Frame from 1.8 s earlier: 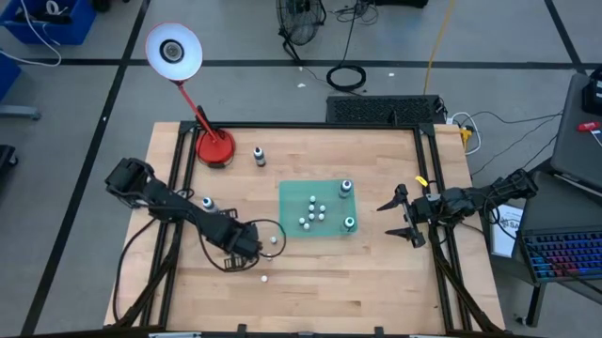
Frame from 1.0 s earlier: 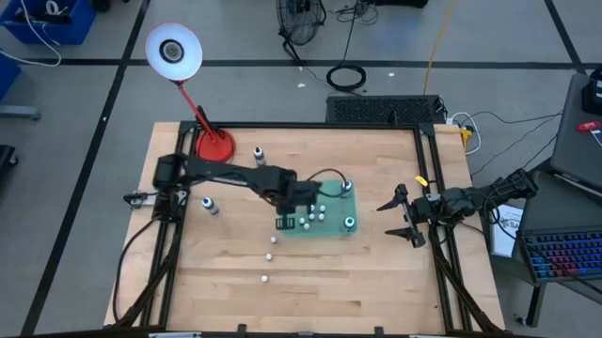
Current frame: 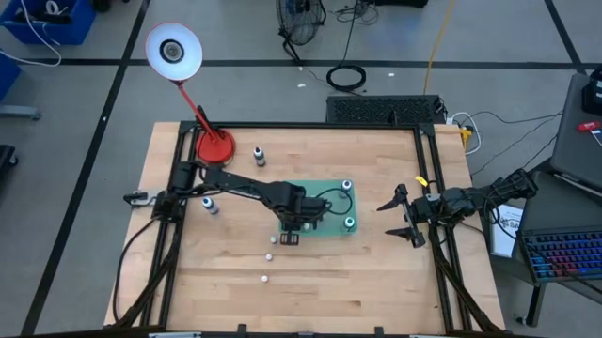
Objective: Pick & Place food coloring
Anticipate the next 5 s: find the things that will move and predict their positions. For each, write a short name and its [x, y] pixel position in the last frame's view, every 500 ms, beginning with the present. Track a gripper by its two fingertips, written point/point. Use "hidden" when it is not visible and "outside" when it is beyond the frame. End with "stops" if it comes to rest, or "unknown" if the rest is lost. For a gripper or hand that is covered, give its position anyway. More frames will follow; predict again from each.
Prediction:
robot's left gripper: [294, 220]/[293, 224] [294, 220]/[293, 227] [291, 217]/[290, 227] [284, 217]/[284, 228] [271, 229]/[271, 240] [276, 233]/[276, 244] [276, 236]/[276, 247] [276, 234]/[276, 244] [275, 236]/[275, 246] stops

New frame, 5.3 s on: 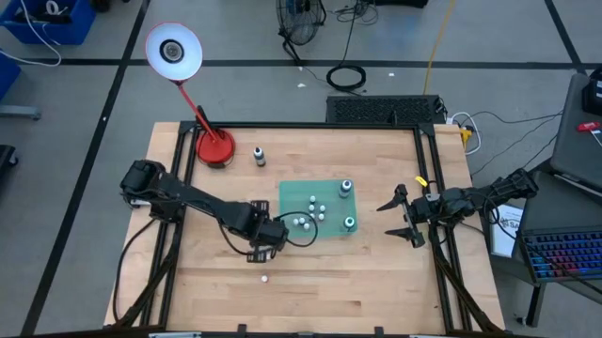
robot's left gripper: [267, 230]/[267, 234] [293, 195]/[293, 199] [296, 200]/[296, 204] [298, 198]/[298, 207] [285, 199]/[287, 211] [270, 240]/[267, 254] [271, 245]/[269, 258] [274, 250]/[271, 263] [272, 249]/[270, 262] [274, 249]/[271, 261] [270, 254]/[269, 261]

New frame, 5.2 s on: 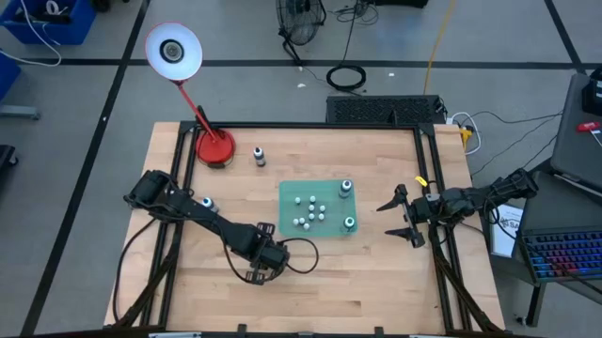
robot's left gripper: [268, 253]/[267, 259] [269, 254]/[268, 259] [272, 253]/[270, 262] [274, 254]/[272, 263] [276, 253]/[275, 257] [288, 221]/[287, 225] [293, 203]/[293, 207] [291, 204]/[291, 208] [293, 203]/[293, 211] [283, 235]/[282, 243] [270, 278]/[266, 287]

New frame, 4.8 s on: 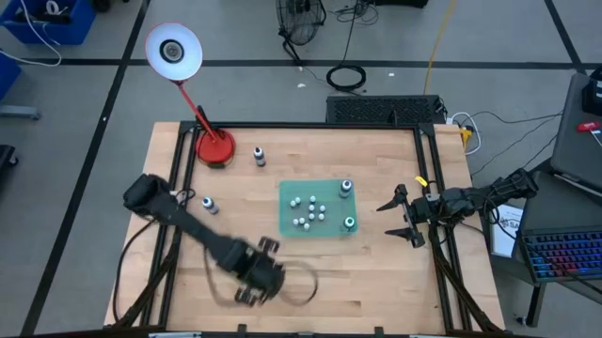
robot's left gripper: [272, 269]/[268, 277] [270, 270]/[265, 284] [269, 271]/[265, 284] [269, 273]/[266, 284] [268, 274]/[264, 284] [268, 274]/[265, 283] [268, 275]/[266, 281] [283, 238]/[282, 243] [291, 207]/[291, 211] [296, 209]/[296, 213] [294, 213]/[293, 217]

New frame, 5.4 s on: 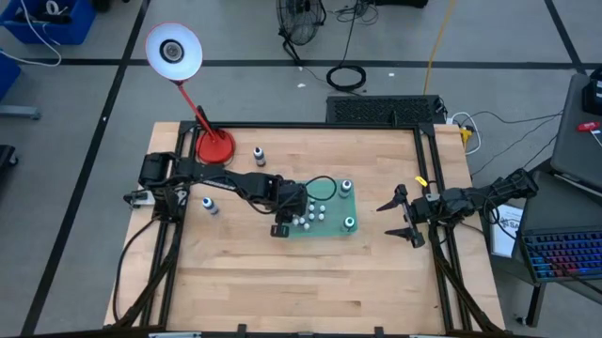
robot's left gripper: [294, 213]/[294, 217] [294, 213]/[294, 217] [294, 213]/[294, 217] [294, 213]/[294, 217] [293, 215]/[292, 219] [294, 215]/[293, 219] [294, 213]/[293, 223] [297, 211]/[296, 221] [294, 205]/[293, 216] [278, 201]/[275, 214] [249, 195]/[251, 207]

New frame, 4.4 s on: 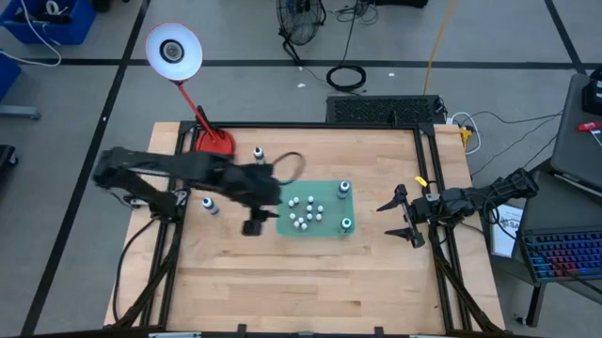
large blue food coloring bottle: [210, 206] hidden hidden hidden hidden hidden hidden hidden hidden hidden [270, 188]
robot's left gripper: [284, 201]/[282, 214] [257, 195]/[257, 207] [217, 199]/[224, 206] [210, 197]/[218, 204] [207, 200]/[214, 209] [200, 201]/[206, 210] [201, 200]/[208, 208] [202, 199]/[212, 211] [204, 201]/[210, 209] [241, 196]/[243, 205] [294, 175]/[295, 186]

